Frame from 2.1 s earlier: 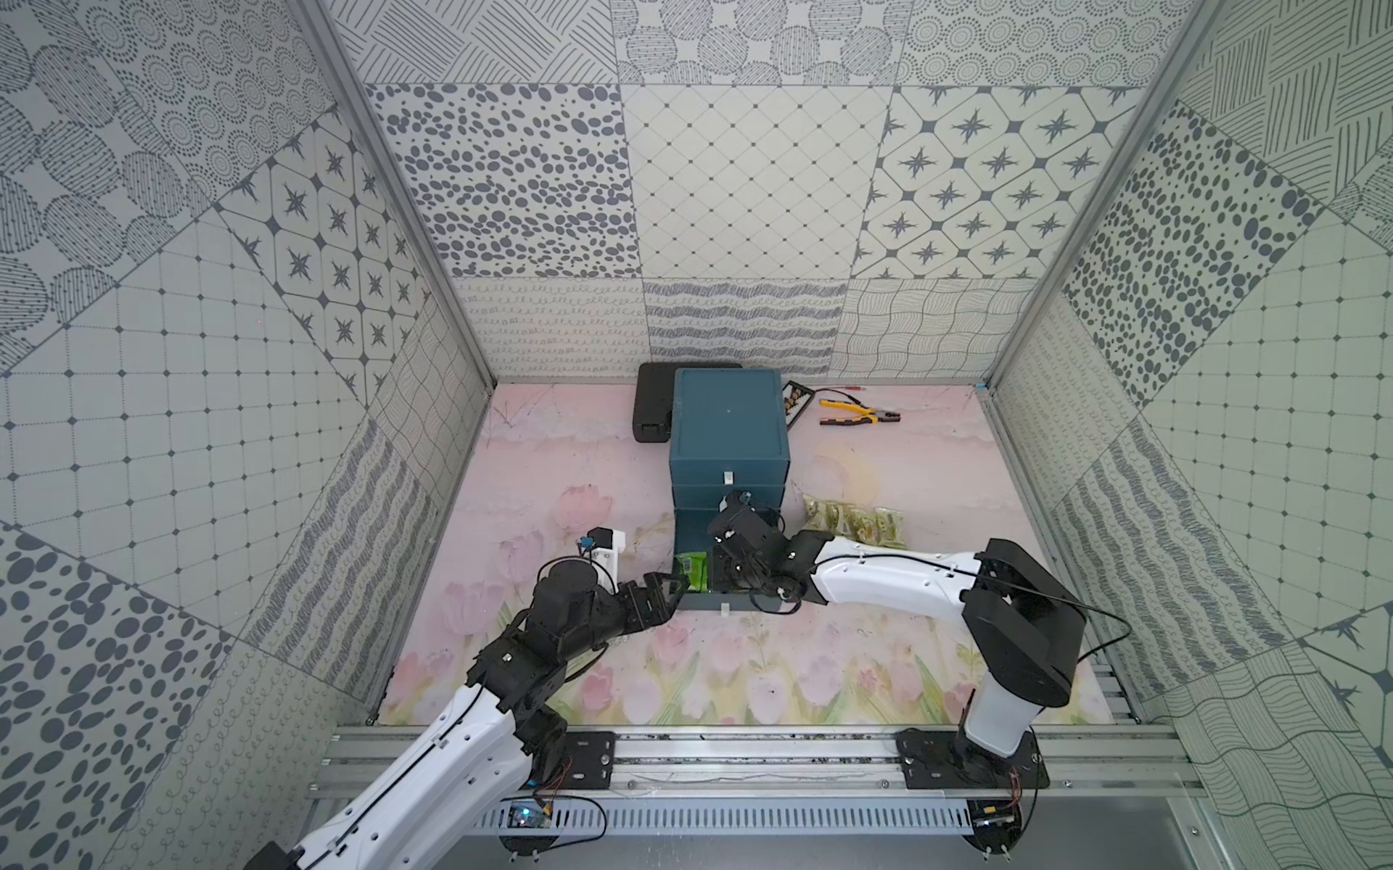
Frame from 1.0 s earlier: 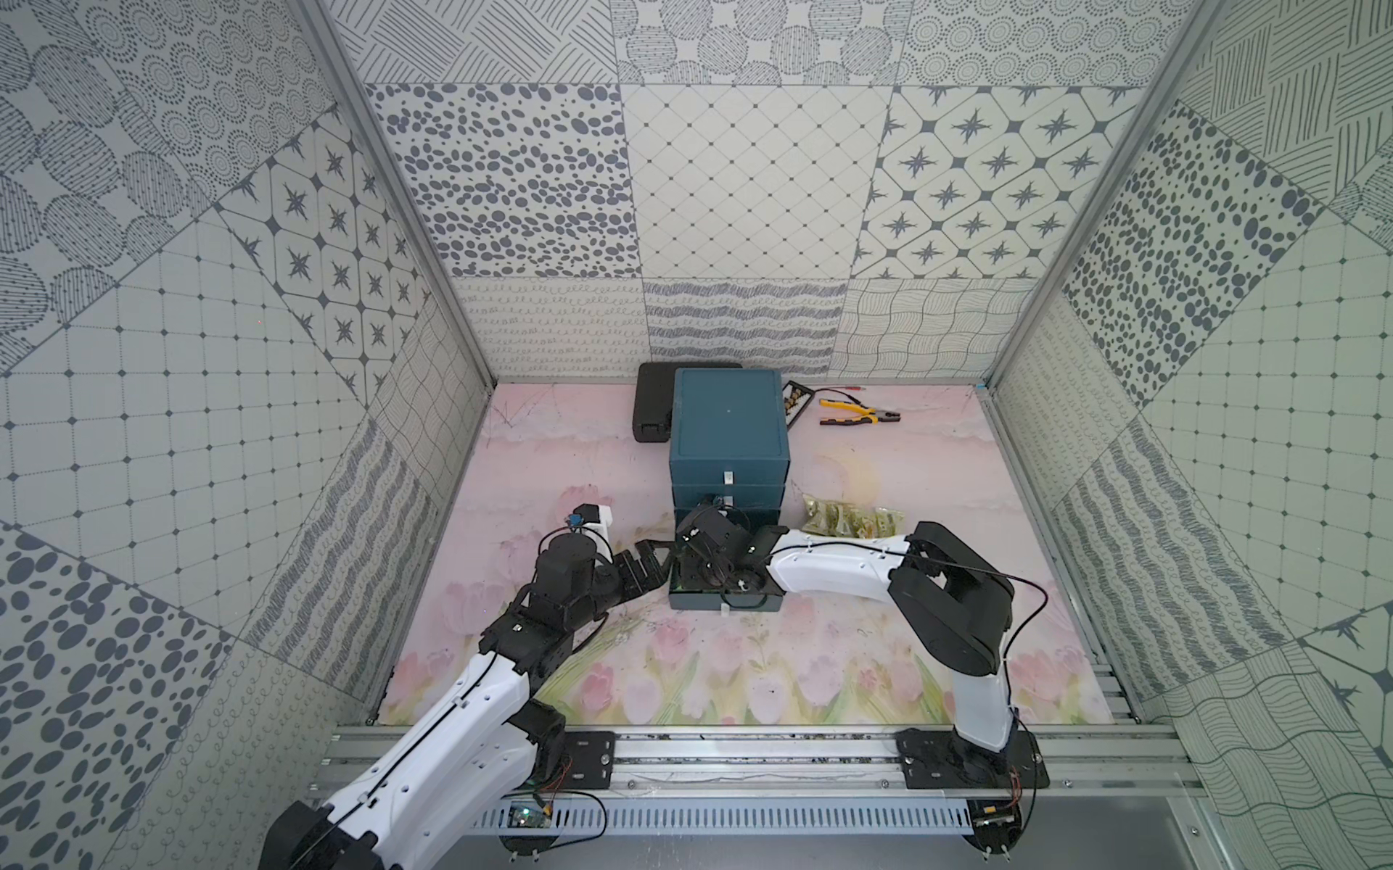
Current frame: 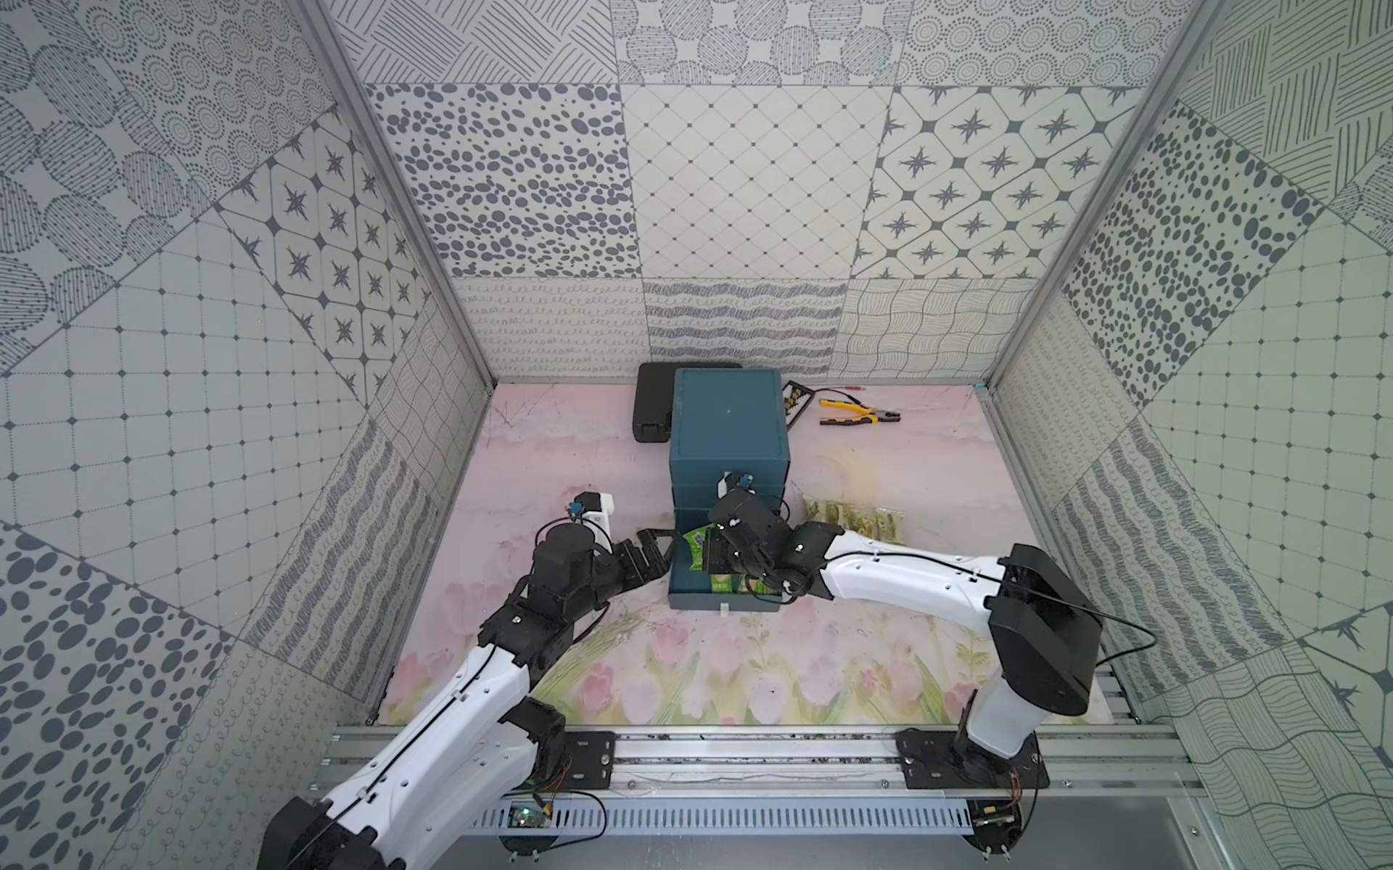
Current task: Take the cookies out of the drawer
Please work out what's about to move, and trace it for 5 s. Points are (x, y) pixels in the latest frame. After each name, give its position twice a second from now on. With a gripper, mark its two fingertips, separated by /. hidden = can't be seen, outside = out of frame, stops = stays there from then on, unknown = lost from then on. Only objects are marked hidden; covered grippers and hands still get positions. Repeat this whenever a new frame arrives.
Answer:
green cookie packet: (699, 548) (778, 579) (819, 610) stops
green cookie packet: (723, 576) (723, 576) (723, 576) (723, 576) (723, 576) (723, 576) hidden (723, 576) hidden hidden (749, 542)
robot's left gripper: (641, 544)/(678, 532) (672, 537)/(711, 532) (676, 541)/(716, 537) (670, 539)/(713, 535) (640, 534)/(683, 523) (637, 525)/(679, 507) (634, 526)/(677, 505) (639, 520)/(682, 502) (633, 524)/(677, 510) (612, 548)/(659, 536) (651, 575)/(699, 576)
robot's right gripper: (705, 547)/(708, 547) (788, 555)/(792, 556) (837, 625)/(841, 626) (814, 610)/(845, 616) (771, 580)/(810, 580) (719, 576)/(757, 575) (713, 580)/(745, 581) (702, 576)/(738, 578) (704, 583)/(731, 585) (713, 578)/(727, 579) (746, 548)/(760, 549)

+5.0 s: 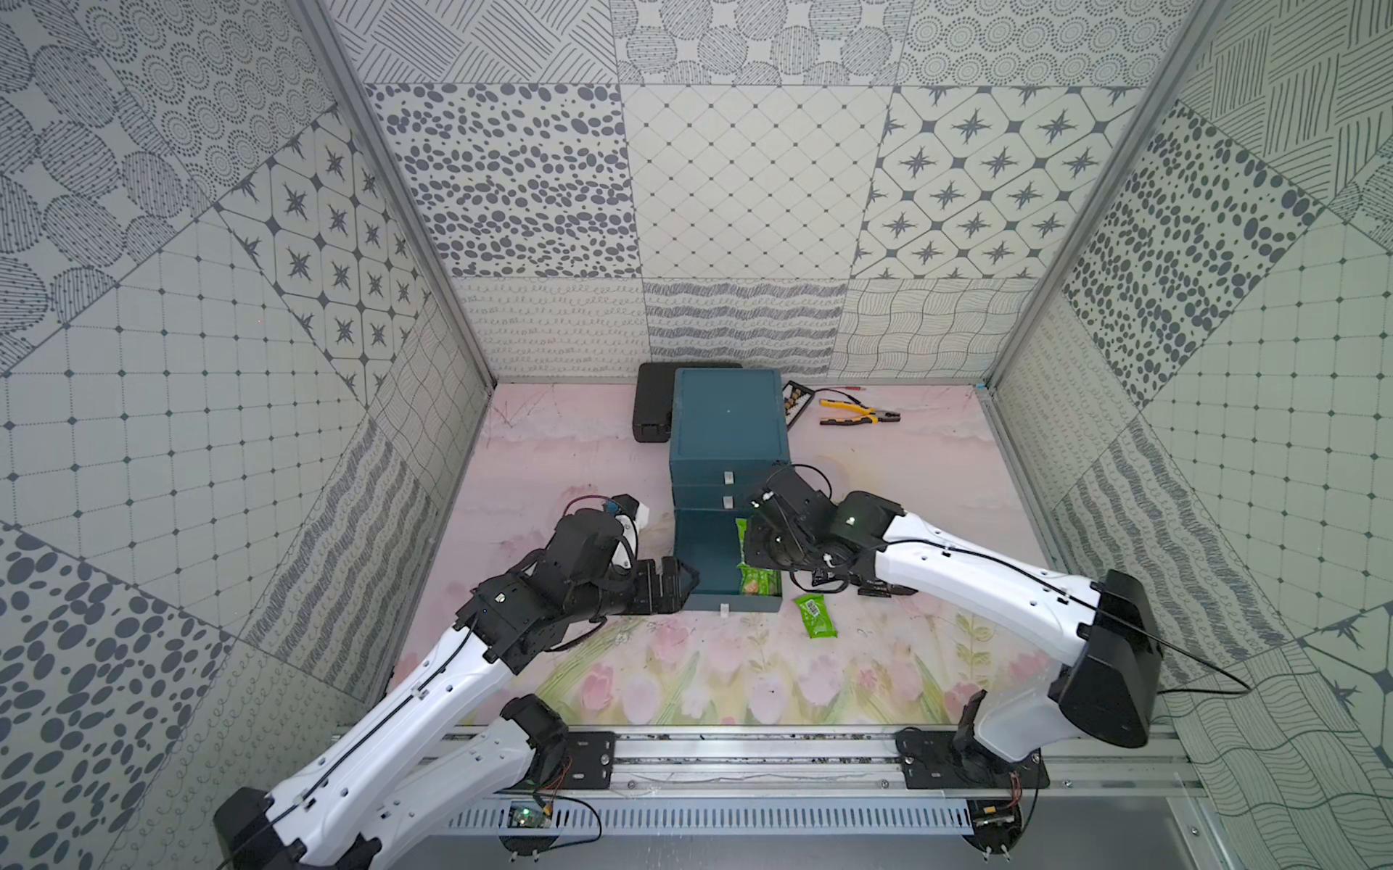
green cookie packet: (749, 542) (834, 588) (868, 629) stops
robot's left gripper: (651, 575)/(699, 576) (715, 604)/(762, 618) (729, 579)/(777, 593) (704, 557)/(753, 563) (667, 546)/(716, 543) (644, 543)/(690, 530) (651, 534)/(696, 521) (651, 528)/(696, 518) (652, 518)/(696, 508) stops
robot's right gripper: (746, 548)/(760, 549) (850, 618)/(864, 619) (861, 629)/(874, 632) (836, 622)/(869, 627) (822, 566)/(861, 577) (750, 571)/(792, 579) (731, 571)/(770, 575) (737, 573)/(772, 576) (733, 569)/(750, 570) (721, 568)/(753, 566) (709, 576)/(744, 574)

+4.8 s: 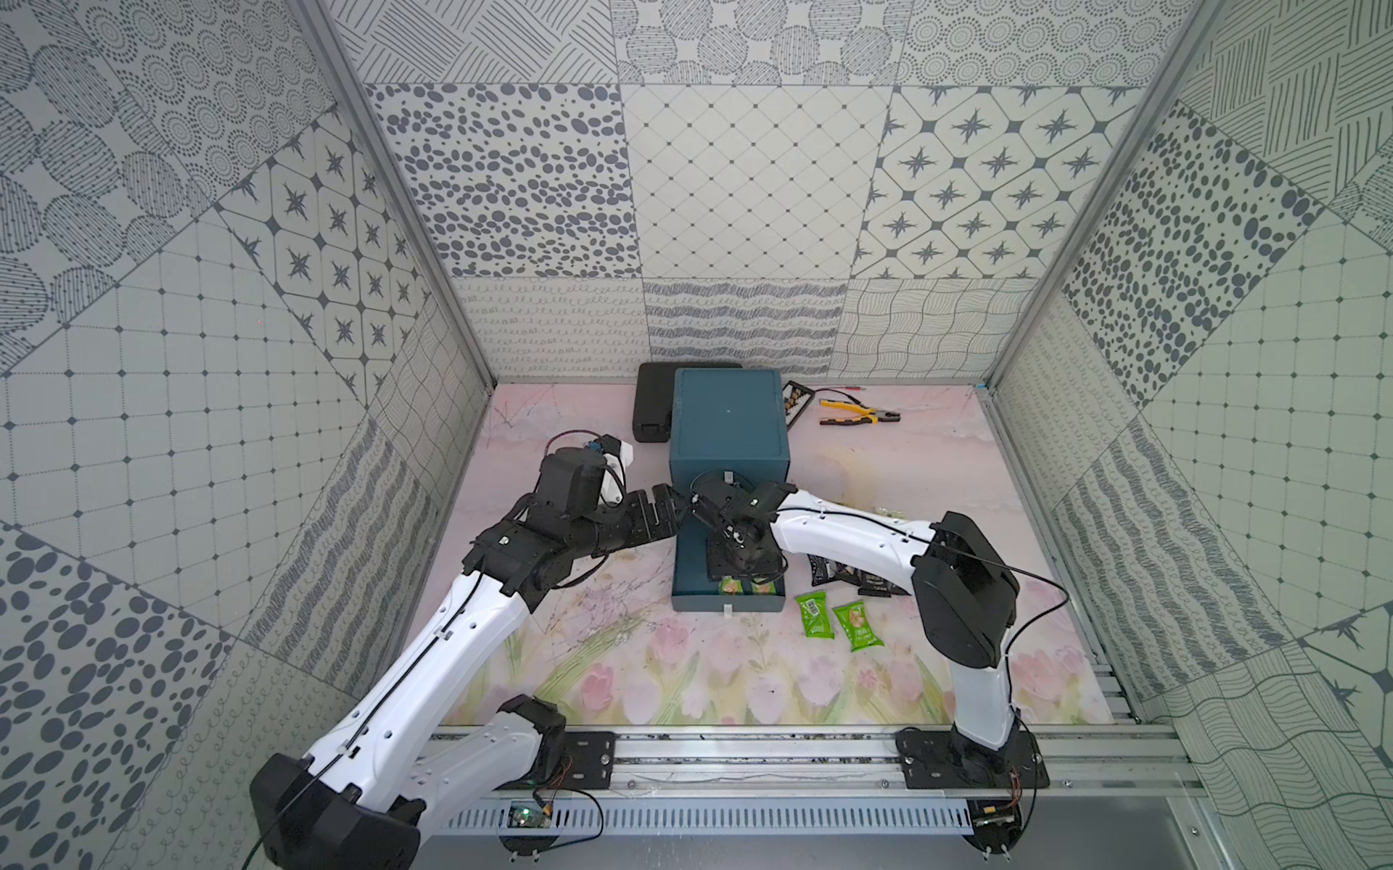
green cookie packet: (736, 581) (736, 581) (736, 579) (727, 561) (791, 578) (856, 596) (885, 613) stops
robot's left gripper: (647, 514)/(692, 503) (637, 523)/(683, 511) (634, 508)/(681, 499) (643, 503)/(689, 493) (646, 498)/(693, 487) (708, 507)/(752, 502) (736, 528)/(780, 525) (736, 516)/(781, 513) (701, 504)/(746, 495) (676, 507)/(719, 491) (646, 534)/(687, 512)
robot's right gripper: (715, 572)/(750, 570) (706, 580)/(738, 579) (716, 578)/(732, 577) (718, 544)/(732, 544) (743, 533)/(752, 534) (854, 564)/(863, 565) (892, 609)/(902, 610) (873, 607)/(892, 610) (850, 558)/(889, 569) (766, 538)/(803, 551) (718, 548)/(756, 559)

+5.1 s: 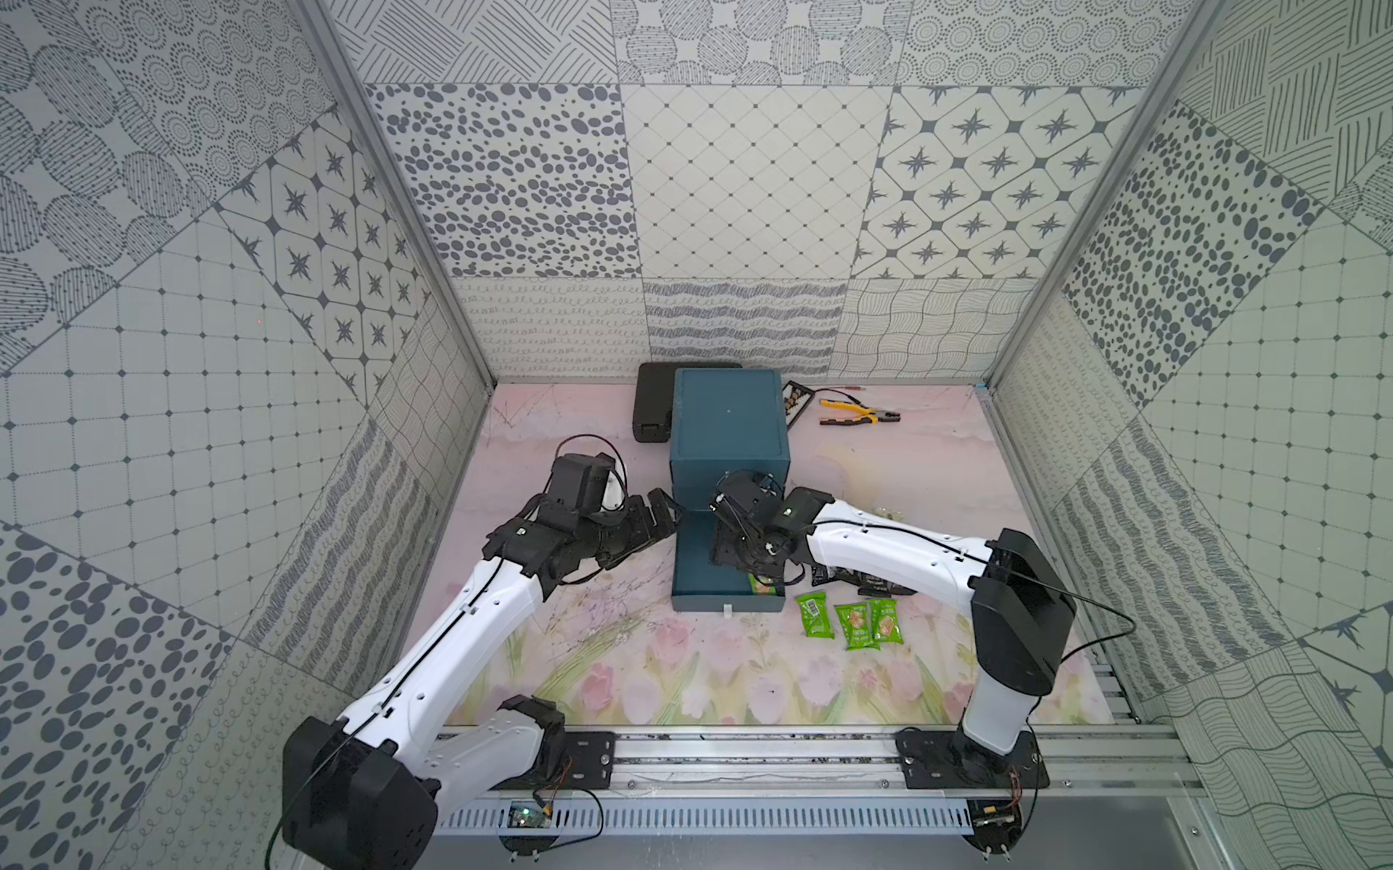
green cookie packet: (760, 579) (760, 579) (758, 579) (756, 579) (755, 578) (753, 577) (743, 576) (738, 569) (765, 552) (857, 585) (903, 609)
robot's left gripper: (646, 533)/(686, 511) (645, 536)/(685, 518) (651, 537)/(691, 518) (653, 536)/(693, 517) (653, 527)/(693, 509) (656, 529)/(695, 512) (650, 529)/(689, 512) (647, 515)/(686, 499) (672, 497)/(713, 483) (716, 485)/(758, 473) (721, 475)/(764, 463)
robot's right gripper: (715, 552)/(754, 562) (728, 576)/(768, 580) (718, 576)/(759, 577) (726, 577)/(768, 574) (714, 575)/(755, 573) (725, 573)/(766, 567) (724, 573)/(747, 569) (716, 552)/(737, 549) (748, 537)/(770, 535) (851, 569)/(874, 572) (895, 594)/(919, 599)

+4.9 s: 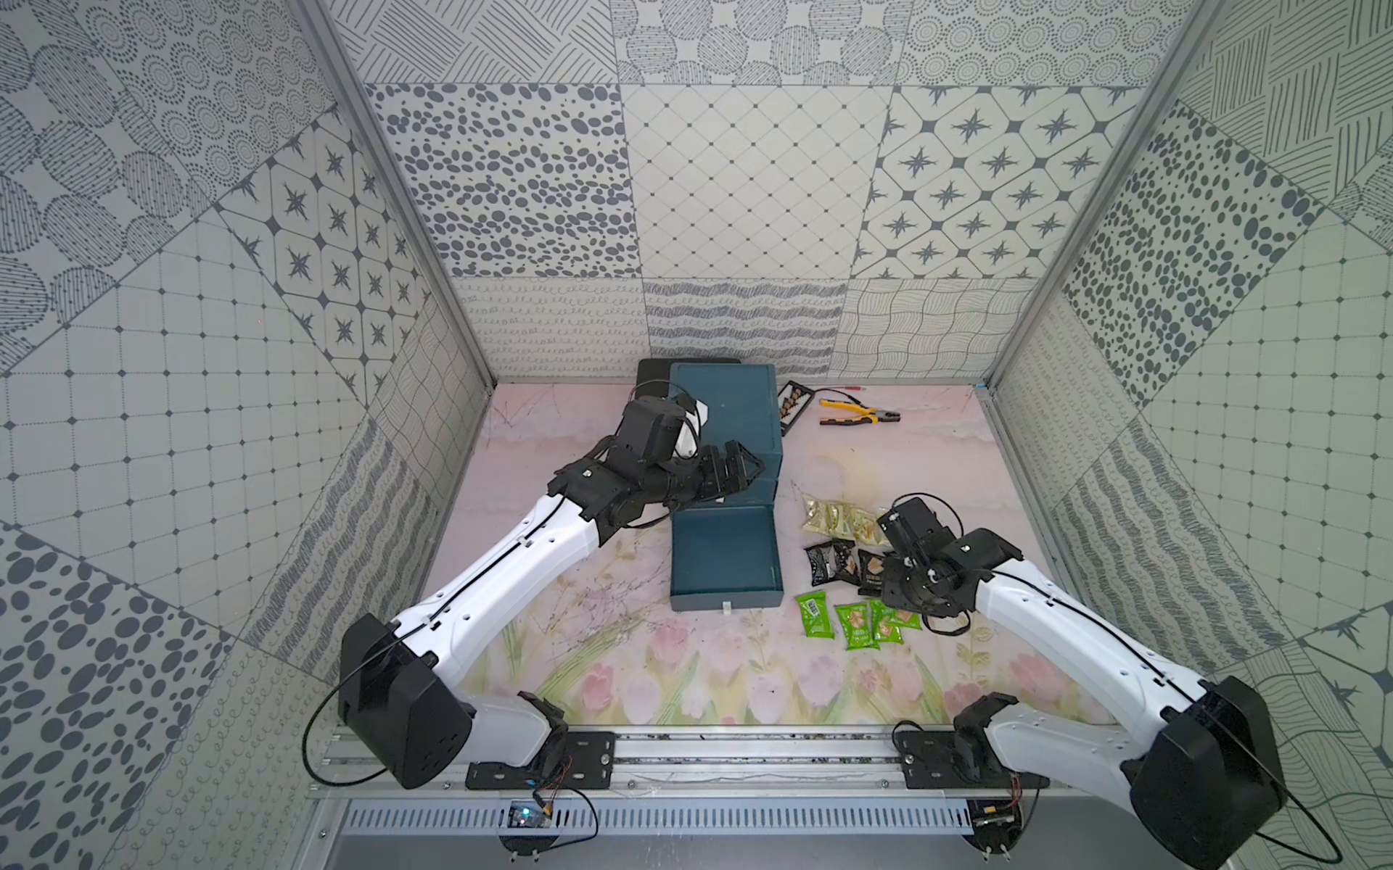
teal drawer with white pull tab: (725, 563) (725, 563) (725, 563) (725, 563) (725, 563) (725, 563) (723, 538) (721, 512) (720, 506) (720, 499) (720, 487)
robot's left gripper: (720, 478)/(763, 466) (723, 456)/(768, 443) (693, 436)/(735, 417) (686, 417)/(727, 396) (682, 407)/(724, 389) (686, 401)/(727, 391) stops
robot's right gripper: (892, 593)/(915, 598) (895, 607)/(918, 612) (890, 612)/(926, 619) (863, 567)/(904, 580) (794, 594)/(829, 603) (756, 636)/(776, 635) (747, 587)/(756, 587) (737, 537)/(746, 539) (743, 561)/(749, 562) (741, 537)/(743, 538) (736, 518)/(739, 520)

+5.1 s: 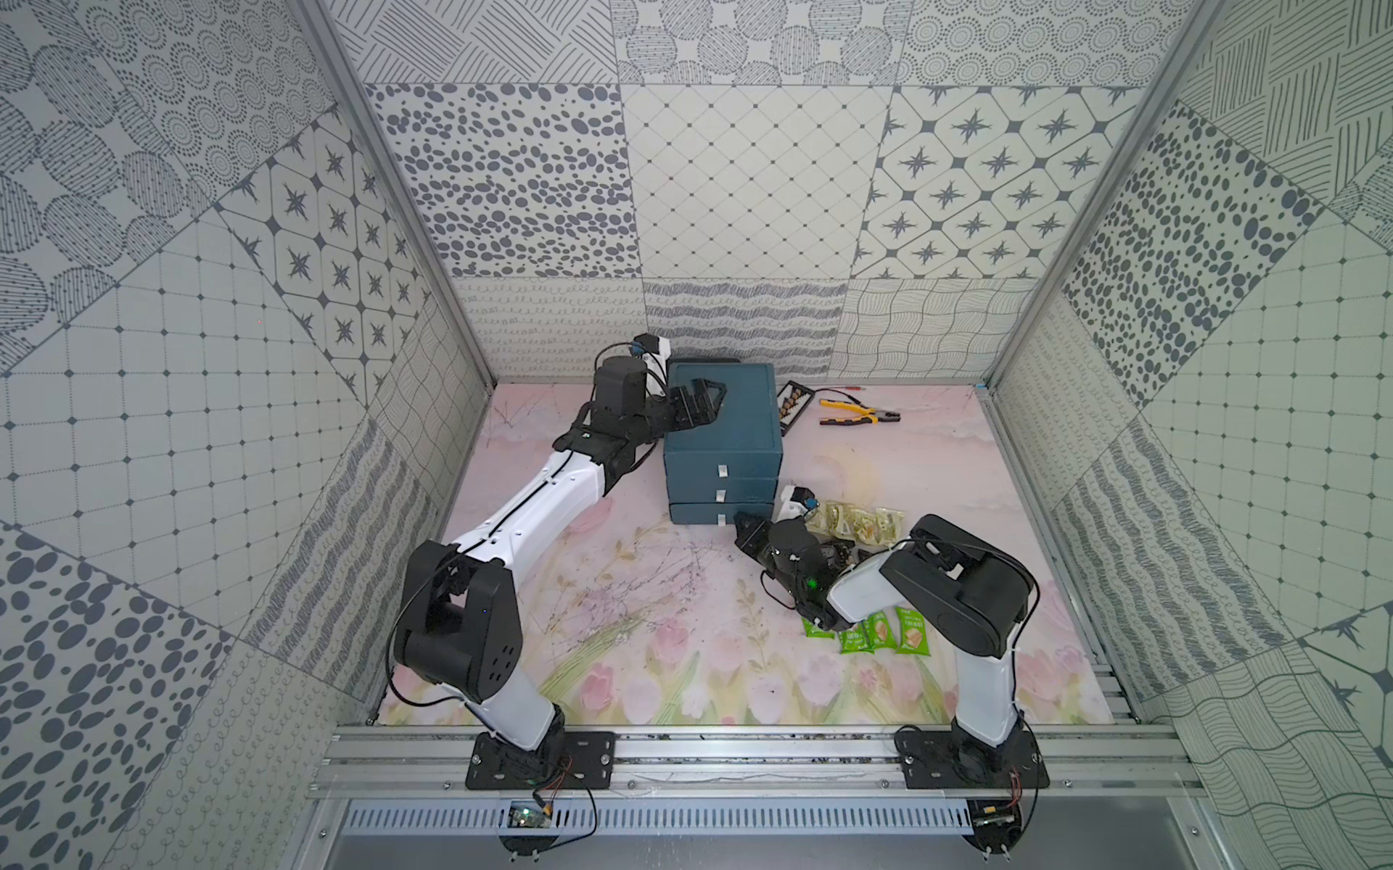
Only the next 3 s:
robot's left gripper: (684, 395)/(725, 389) (669, 411)/(714, 405) (593, 455)/(648, 450) (562, 495)/(616, 490) (565, 488)/(618, 484) (564, 508)/(615, 507) (554, 505)/(604, 500)
robot's right gripper: (737, 514)/(740, 517) (740, 501)/(759, 515) (808, 479)/(859, 491) (897, 495)/(957, 504) (917, 503)/(974, 517) (900, 495)/(953, 501) (898, 489)/(950, 495)

